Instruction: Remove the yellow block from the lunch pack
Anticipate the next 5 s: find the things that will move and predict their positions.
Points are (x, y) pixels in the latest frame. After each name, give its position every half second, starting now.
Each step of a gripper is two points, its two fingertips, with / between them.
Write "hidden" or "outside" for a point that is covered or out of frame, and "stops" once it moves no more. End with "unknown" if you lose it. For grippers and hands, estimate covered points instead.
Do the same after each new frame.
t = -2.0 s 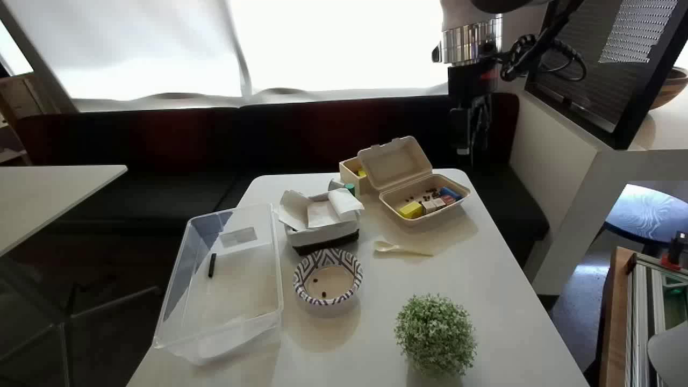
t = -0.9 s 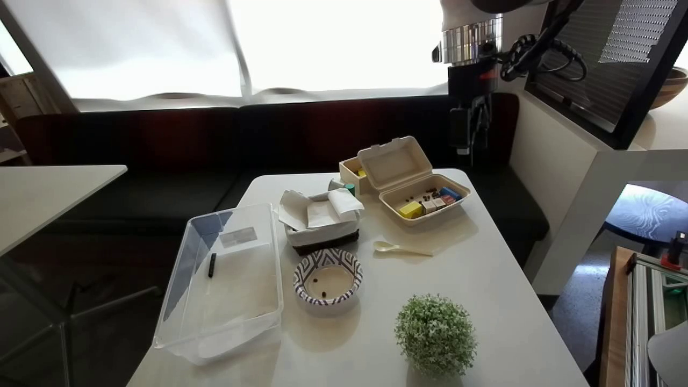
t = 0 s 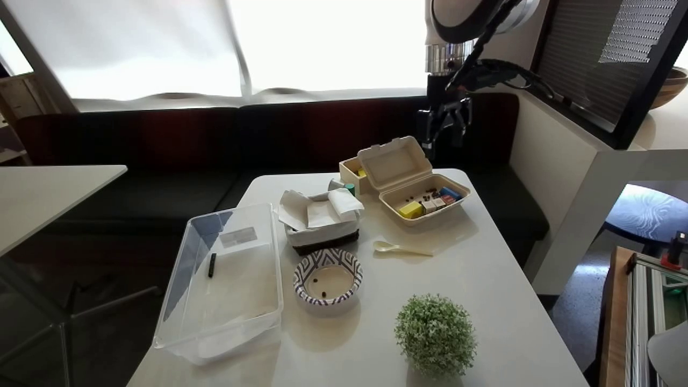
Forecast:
yellow block: (411, 211) (411, 211) (411, 211) (411, 211) (411, 211) (411, 211) (411, 211) (410, 211) (409, 210) (409, 210) (407, 193)
gripper: (457, 146)/(433, 158) (443, 167)/(416, 176) (436, 181)/(405, 186) (437, 181)/(405, 185) (442, 189)/(408, 188) (430, 199)/(398, 191) (424, 206)/(396, 196) (422, 211)/(397, 201) (413, 213)/(402, 208) (412, 213)/(402, 209) (415, 200)/(405, 196)

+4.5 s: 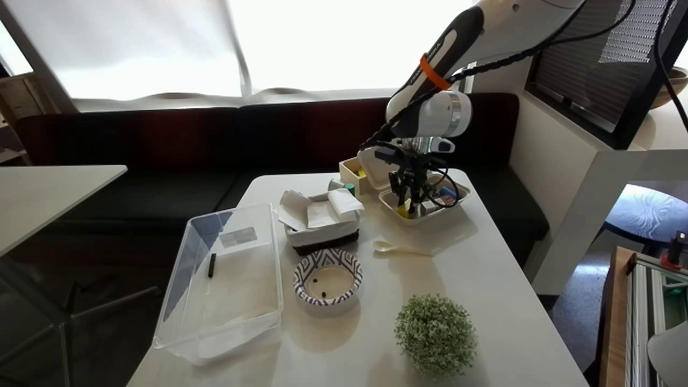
yellow block: (409, 210) (407, 192) (404, 178) (396, 185) (387, 192) (383, 202) (396, 216) (409, 233) (412, 236) (411, 238) (407, 243)
gripper: (412, 212)/(402, 209) (415, 199)/(406, 195) (410, 181)/(398, 176) (404, 187)/(392, 184) (398, 188)/(385, 185) (388, 205)/(374, 204) (404, 220)/(390, 219) (416, 236)/(402, 236) (418, 238)/(404, 239) (418, 239)/(404, 240) (414, 245)/(401, 246)

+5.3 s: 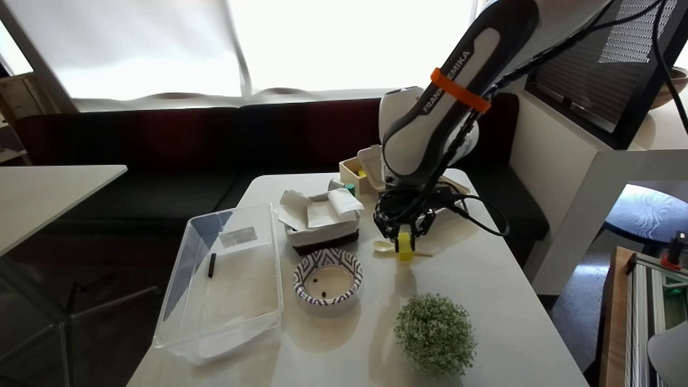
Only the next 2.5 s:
gripper: (412, 248)/(399, 249) (410, 249)/(397, 250) (409, 246)/(396, 247) (415, 243)/(386, 245) (416, 219)/(380, 224) (427, 171)/(394, 182)

